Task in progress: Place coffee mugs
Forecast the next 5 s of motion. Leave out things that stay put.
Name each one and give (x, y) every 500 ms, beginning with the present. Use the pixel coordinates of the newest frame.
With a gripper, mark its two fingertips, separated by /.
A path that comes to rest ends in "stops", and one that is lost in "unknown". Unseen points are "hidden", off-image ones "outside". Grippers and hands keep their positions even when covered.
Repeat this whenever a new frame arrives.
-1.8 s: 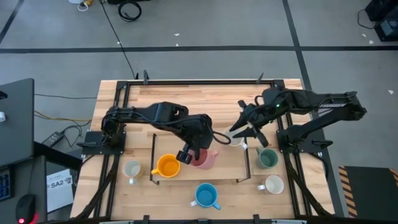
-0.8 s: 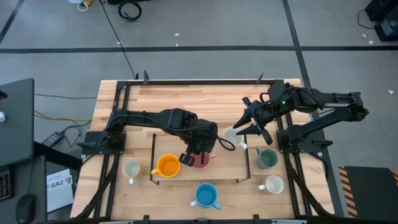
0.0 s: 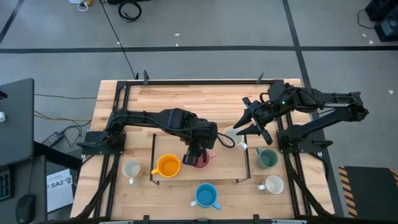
pink mug: (201, 159) (199, 159) (196, 160) (194, 161) (199, 156) (201, 157) (201, 156) (201, 156) (201, 156) (206, 158) (210, 160)
robot's left gripper: (203, 144)/(202, 152) (193, 145)/(195, 154) (187, 151)/(190, 158) (190, 150)/(190, 151) (194, 145)/(195, 147) (197, 145)/(199, 149) (198, 137)/(200, 143) (183, 136)/(184, 143) (184, 142)/(184, 149) (195, 143)/(195, 150) (202, 141)/(202, 148)

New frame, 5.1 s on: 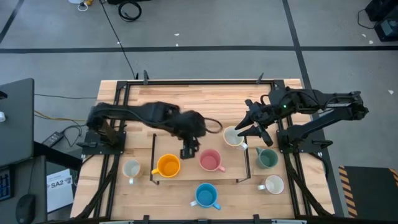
robot's left gripper: (199, 137)/(199, 144) (171, 122)/(172, 130) (160, 123)/(160, 130) stops
robot's right gripper: (238, 137)/(235, 131) (241, 147)/(240, 141) (236, 171)/(236, 165) (226, 179)/(227, 173) (225, 178)/(226, 171) (225, 175)/(227, 168) (223, 172)/(225, 166) stops

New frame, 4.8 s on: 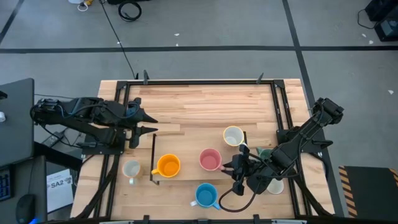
pink mug: (211, 161) (213, 160) (216, 159) (221, 159) (228, 161) (231, 162) stops
robot's right gripper: (221, 171)/(222, 166) (221, 170)/(222, 166) (225, 170)/(226, 167) (232, 170)/(233, 167) (239, 171)/(240, 169) (243, 171)/(244, 169) stops

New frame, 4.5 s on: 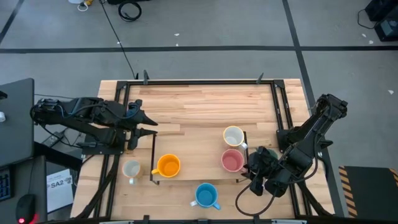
robot's left gripper: (159, 125)/(158, 132) (159, 125)/(158, 132) (158, 125)/(158, 132) (143, 137)/(145, 142) (138, 157)/(141, 160) (125, 158)/(129, 163) (130, 149)/(132, 156) (130, 153)/(131, 160) (132, 156)/(132, 162) stops
robot's right gripper: (241, 174)/(243, 167) (242, 174)/(244, 167) (247, 171)/(248, 164) (247, 163)/(248, 155) (245, 166)/(244, 157) stops

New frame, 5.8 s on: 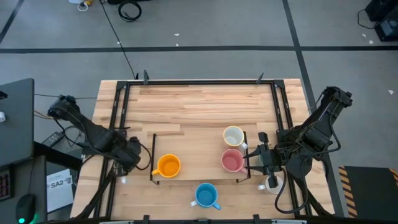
tall yellow patterned mug: (126, 168) (128, 163) (130, 159) (131, 154) (160, 131) (186, 126) (199, 130) (203, 131) (204, 135) (206, 136) (208, 136)
robot's left gripper: (126, 156)/(126, 157) (132, 154)/(133, 155) (128, 155)/(128, 156) (128, 143)/(128, 144) (151, 122)/(152, 123) (180, 122)/(181, 123) (190, 126)/(191, 126) (195, 126)/(196, 127) (196, 131)/(197, 131) (197, 132)/(198, 133) (199, 132)/(201, 133)

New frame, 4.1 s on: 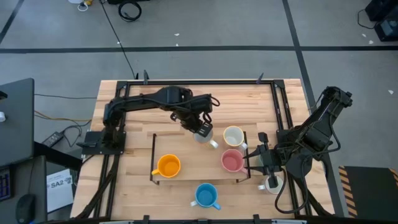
robot's left gripper: (196, 132)/(197, 132) (197, 133)/(198, 133) (200, 132)/(202, 133) (201, 132)/(203, 133) (200, 131)/(205, 134) (199, 134)/(205, 137) (181, 126)/(184, 132) (179, 149)/(179, 157) (195, 162)/(194, 171) stops
robot's right gripper: (244, 168)/(243, 158) (245, 168)/(243, 159) (245, 168)/(243, 159) (245, 168)/(243, 159) (245, 170)/(243, 161) (245, 170)/(243, 161) (246, 171)/(243, 162) (243, 179)/(240, 170) (241, 181)/(239, 171) (241, 181)/(238, 172) (250, 164)/(249, 156)

